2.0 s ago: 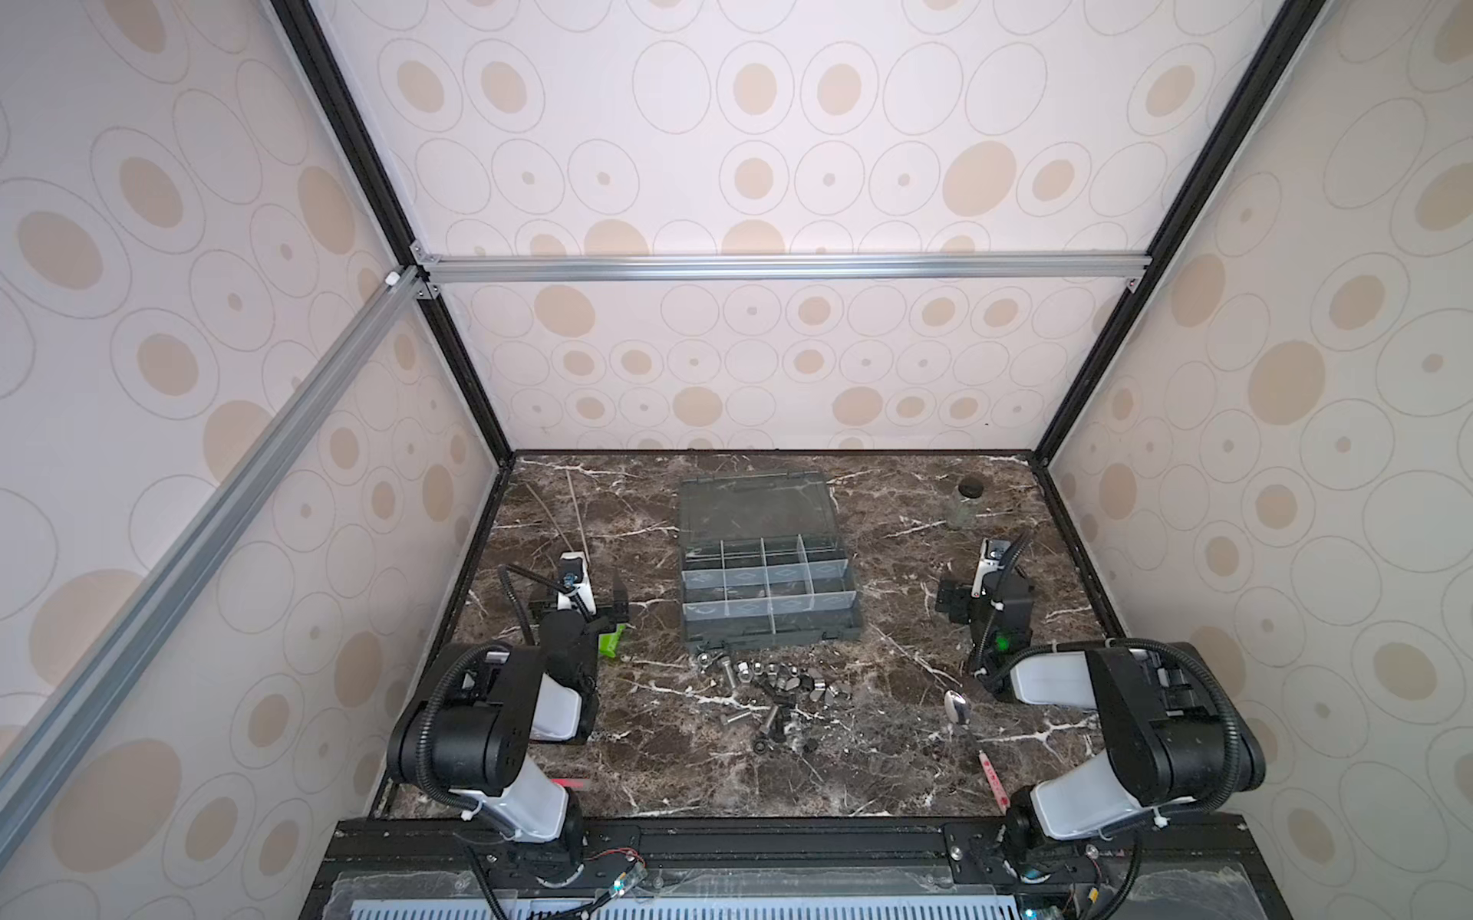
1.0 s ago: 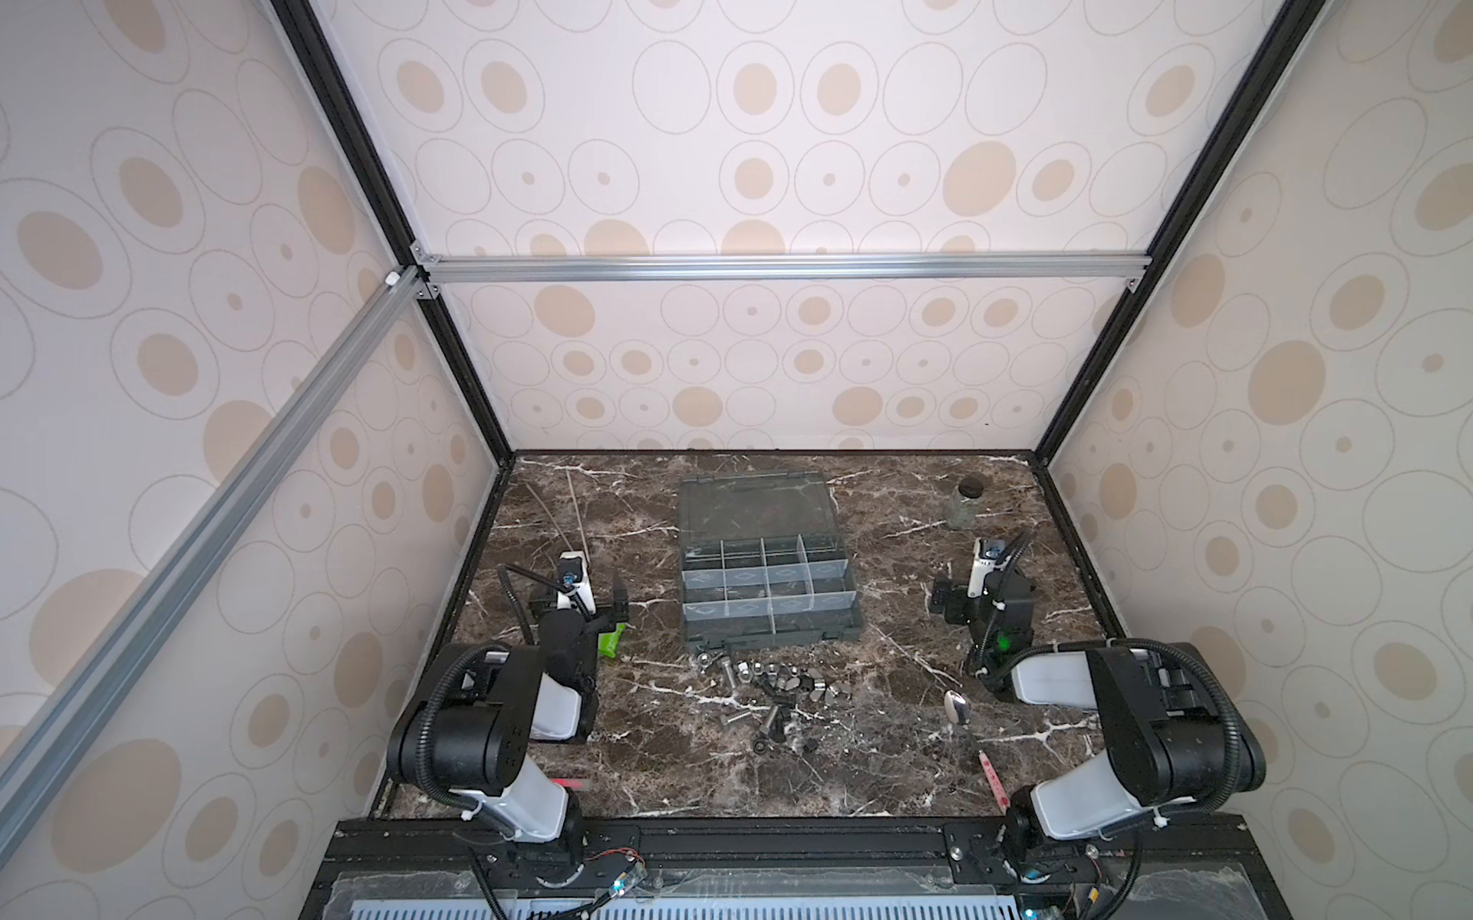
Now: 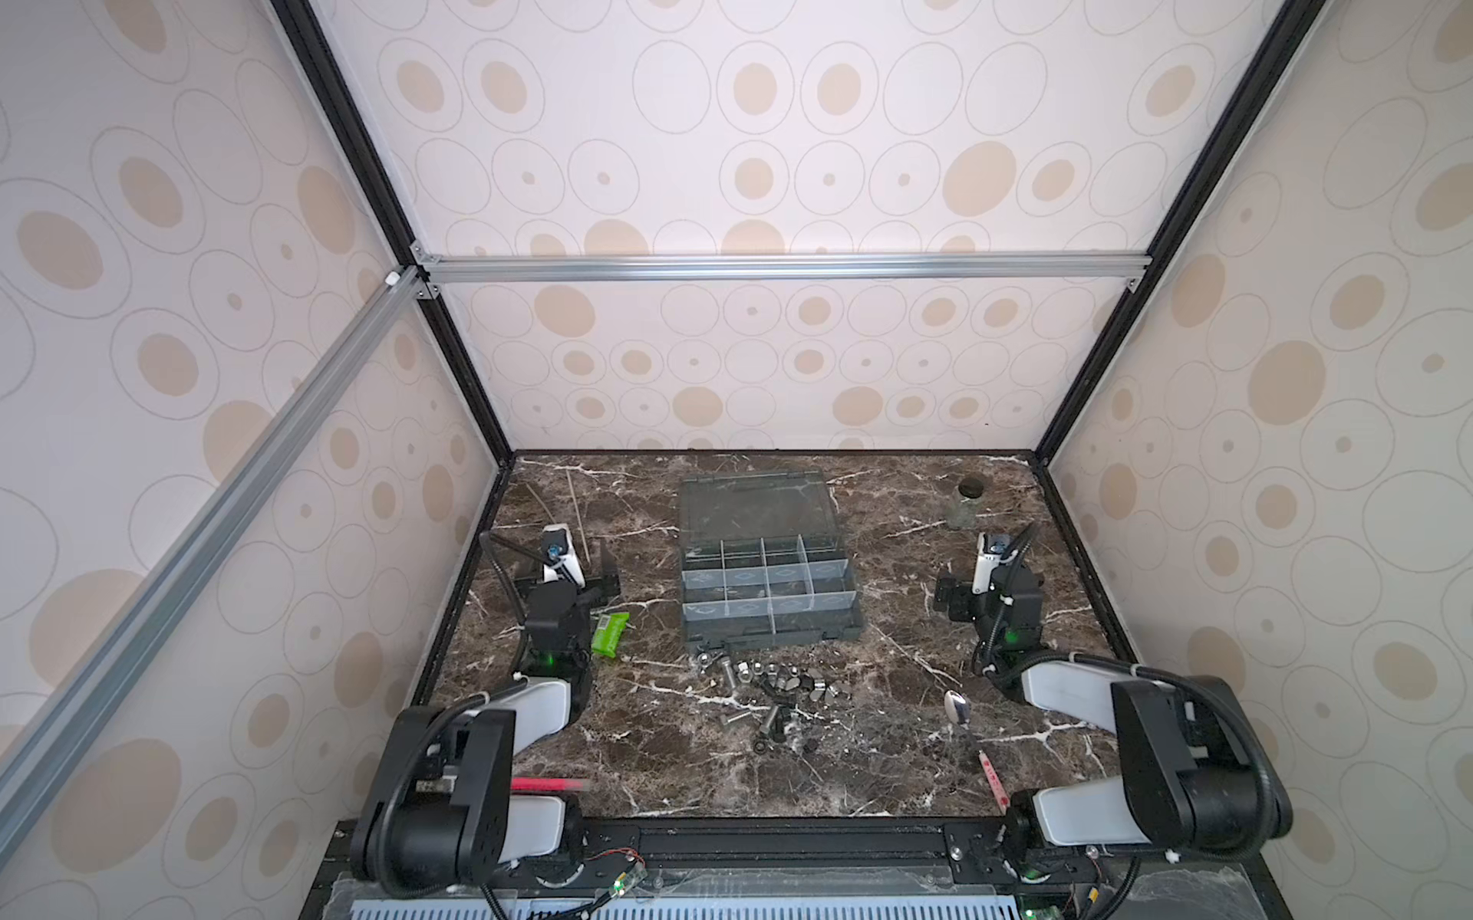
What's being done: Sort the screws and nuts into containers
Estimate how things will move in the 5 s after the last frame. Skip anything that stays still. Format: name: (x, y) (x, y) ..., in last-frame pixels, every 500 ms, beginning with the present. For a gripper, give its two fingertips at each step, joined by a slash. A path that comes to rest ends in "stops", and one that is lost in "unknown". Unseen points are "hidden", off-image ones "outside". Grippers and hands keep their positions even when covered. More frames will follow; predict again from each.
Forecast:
left gripper: (582, 566)/(610, 561) (600, 577)/(626, 575) (672, 638)/(689, 645) (722, 664)/(731, 680) (743, 683)/(750, 697) (753, 696)/(763, 710) (762, 709)/(773, 722) (762, 713)/(771, 724) (757, 713)/(764, 722) (736, 644)/(743, 651) (732, 621)/(739, 628)
right gripper: (941, 575)/(967, 580) (943, 567)/(968, 570) (897, 617)/(916, 611) (864, 647)/(880, 635) (855, 648)/(871, 637) (853, 649)/(869, 637) (851, 649)/(867, 638) (847, 658)/(863, 646) stops

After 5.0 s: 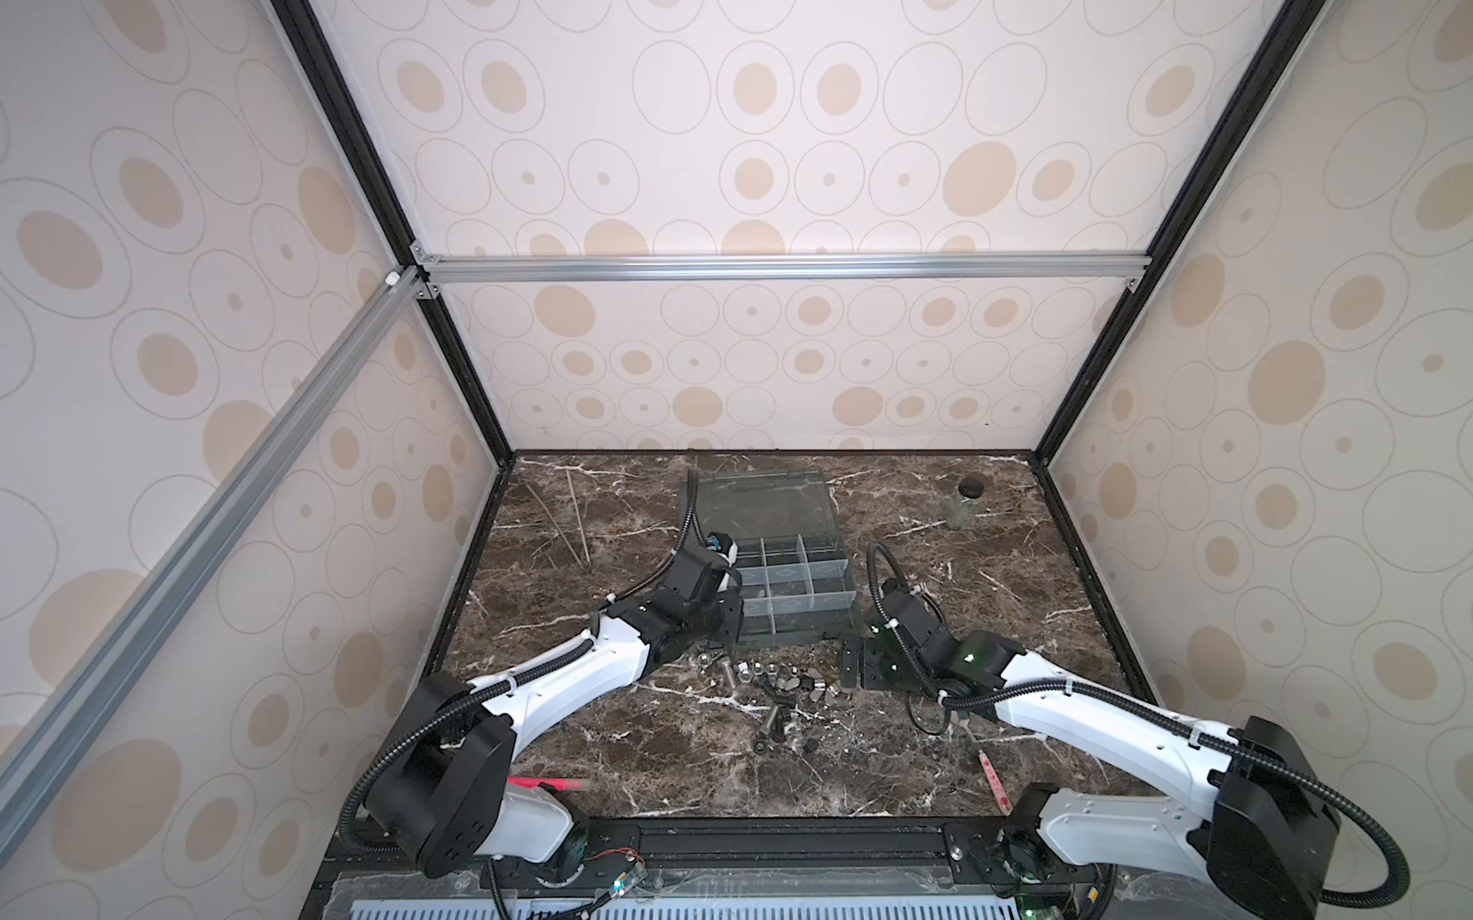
left gripper: (732, 621)/(739, 628) (732, 619)/(739, 626) (730, 616)/(741, 626) (723, 614)/(737, 626) (714, 614)/(727, 625) (699, 615)/(713, 624) (685, 617)/(701, 626) (678, 618)/(694, 628) (677, 621)/(693, 630) (653, 619)/(671, 627) (636, 624)/(656, 629)
right gripper: (840, 660)/(856, 649) (840, 660)/(856, 649) (840, 660)/(856, 649) (836, 660)/(852, 649) (809, 673)/(822, 660) (758, 700)/(768, 684) (732, 722)/(742, 706) (728, 732)/(737, 716) (716, 734)/(725, 718) (714, 730)/(723, 714) (728, 725)/(736, 717)

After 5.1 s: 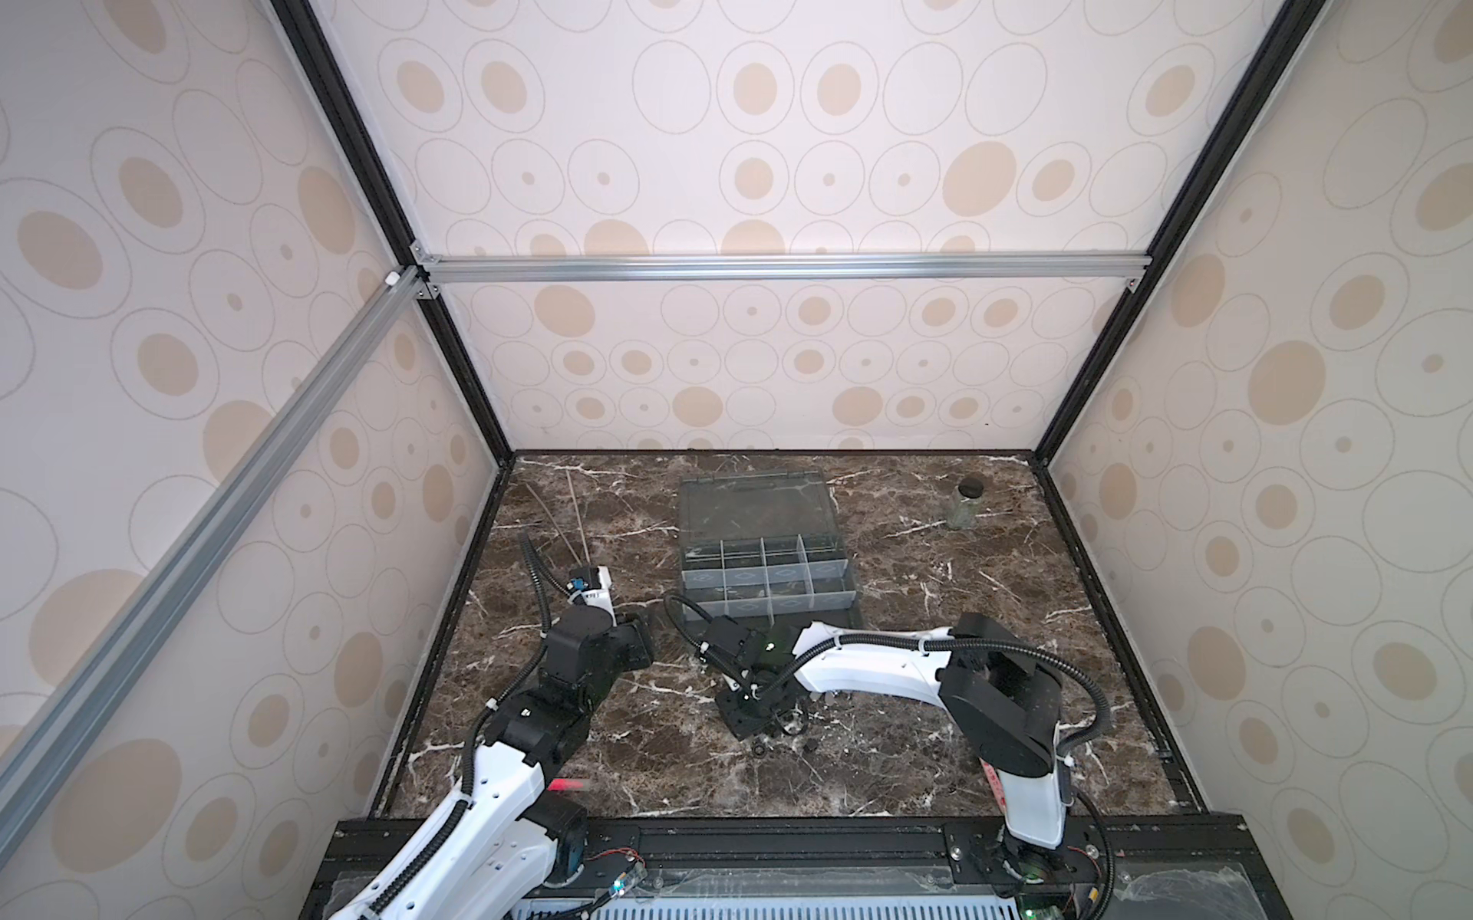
left gripper: (633, 626)/(654, 630) (633, 626)/(654, 630) (633, 626)/(654, 630) (637, 627)/(658, 632) (643, 629)/(662, 636) (652, 633)/(671, 641) (666, 642)/(684, 651) (684, 653)/(701, 663) (707, 662)/(720, 676) (720, 666)/(734, 678) (723, 668)/(736, 679)
right gripper: (732, 724)/(739, 718) (734, 724)/(741, 718) (734, 623)/(741, 619) (733, 615)/(740, 610) (734, 621)/(744, 615) (747, 627)/(760, 617) (777, 633)/(789, 621) (800, 641)/(814, 630) (822, 651)/(835, 639) (833, 657)/(847, 645) (837, 658)/(851, 646)

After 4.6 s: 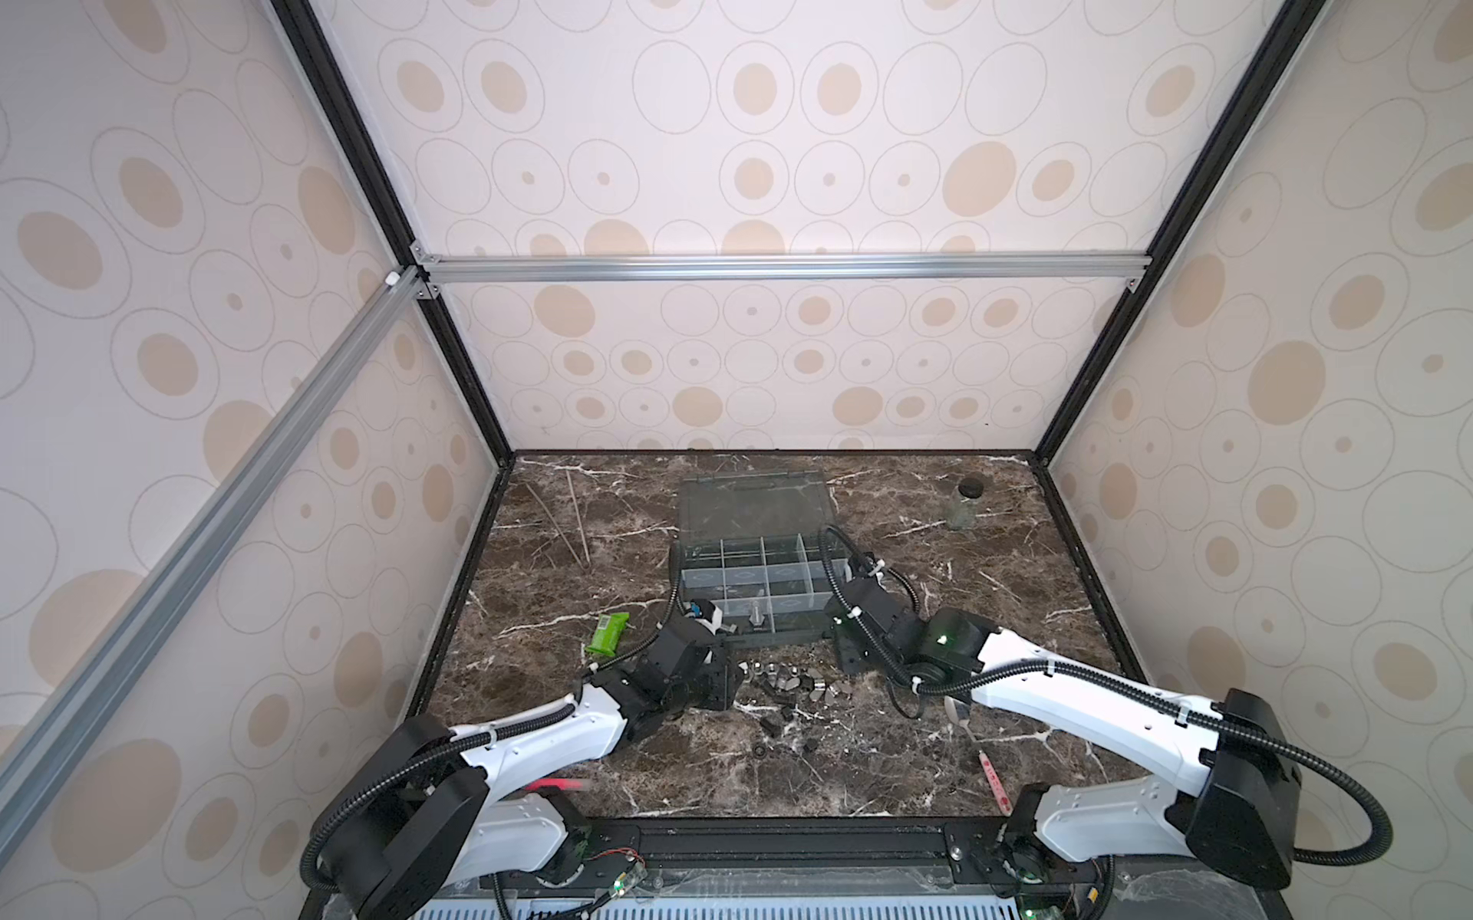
left gripper: (723, 667)/(736, 678) (723, 668)/(736, 679) (723, 669)/(736, 680) (723, 669)/(736, 681) (721, 669)/(735, 681) (722, 669)/(736, 681) (725, 671)/(735, 681) (729, 671)/(735, 678) (734, 654)/(741, 661) (740, 638)/(747, 645) (743, 628)/(750, 635)
right gripper: (835, 658)/(849, 646) (837, 658)/(851, 646) (839, 658)/(853, 646) (842, 658)/(856, 646) (849, 658)/(863, 646) (853, 658)/(867, 646) (858, 659)/(872, 647) (865, 661)/(879, 649) (878, 663)/(892, 652) (890, 666)/(904, 654) (898, 668)/(911, 657)

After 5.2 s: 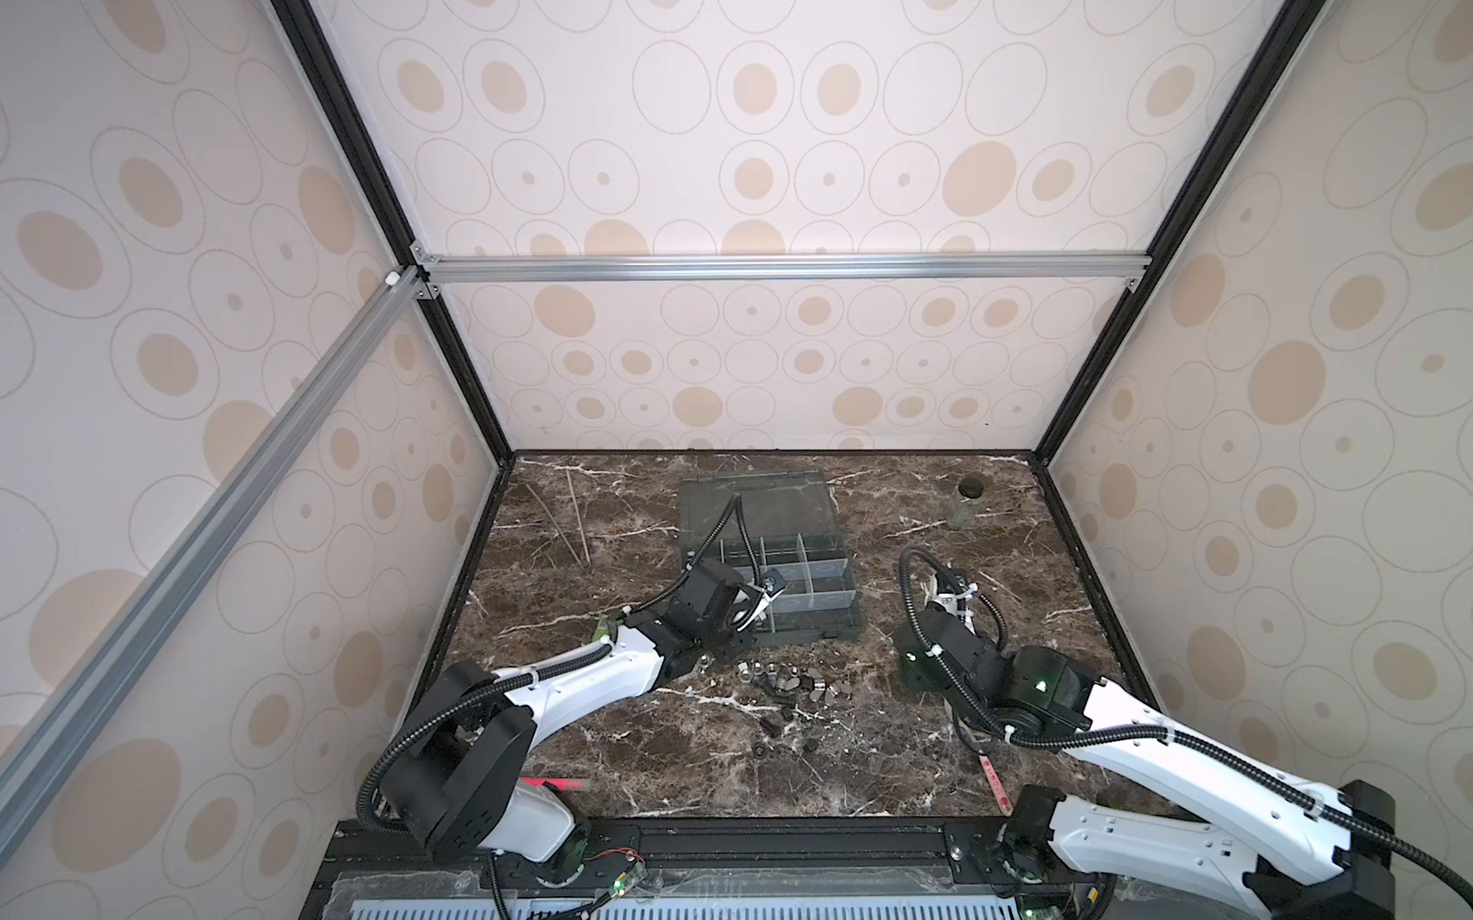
left gripper: (743, 628)/(750, 635) (730, 628)/(744, 637) (704, 636)/(718, 646) (687, 647)/(702, 656) (672, 655)/(688, 664) (664, 657)/(682, 665) (654, 656)/(672, 663) (647, 655)/(666, 662) stops
right gripper: (898, 669)/(911, 658) (898, 669)/(911, 658) (874, 674)/(888, 662) (830, 675)/(844, 662) (779, 678)/(793, 664) (744, 680)/(758, 667) (711, 675)/(725, 661) (700, 675)/(714, 662) (695, 675)/(708, 663) stops

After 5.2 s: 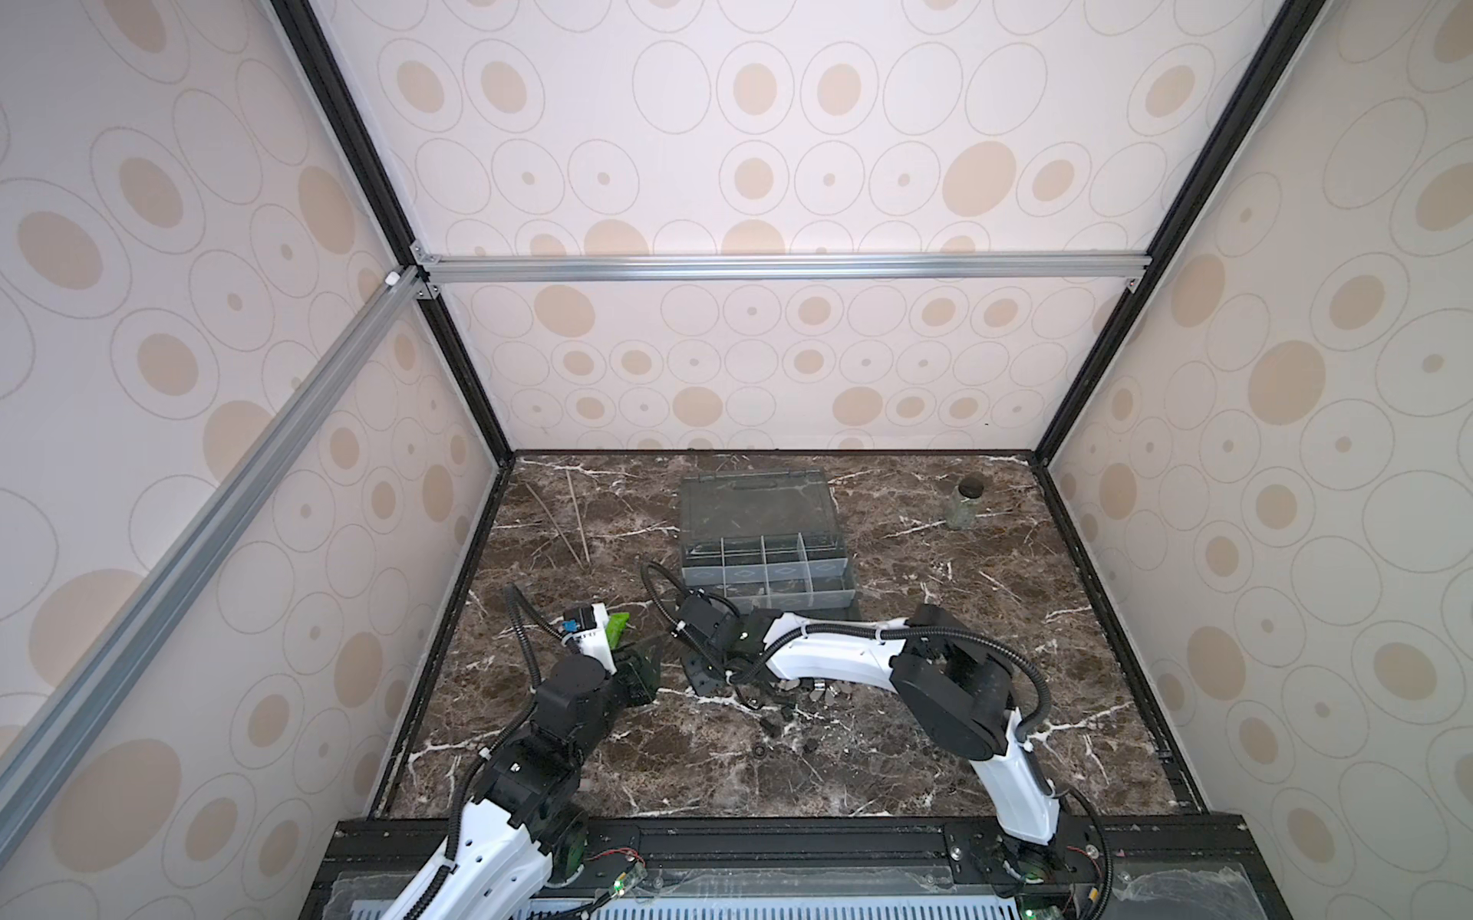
left gripper: (638, 655)/(658, 662) (640, 653)/(661, 660) (644, 653)/(665, 660) (648, 655)/(669, 665) (654, 654)/(674, 665) (669, 654)/(689, 665) (702, 655)/(717, 670) (722, 659)/(736, 675) (729, 660)/(742, 675) (736, 660)/(749, 675) (743, 660)/(755, 674)
right gripper: (695, 676)/(702, 669) (715, 673)/(722, 666) (778, 616)/(785, 612) (782, 624)/(790, 618) (781, 625)/(791, 617) (790, 623)/(802, 614) (806, 629)/(818, 620) (816, 634)/(828, 625) (821, 638)/(832, 628) stops

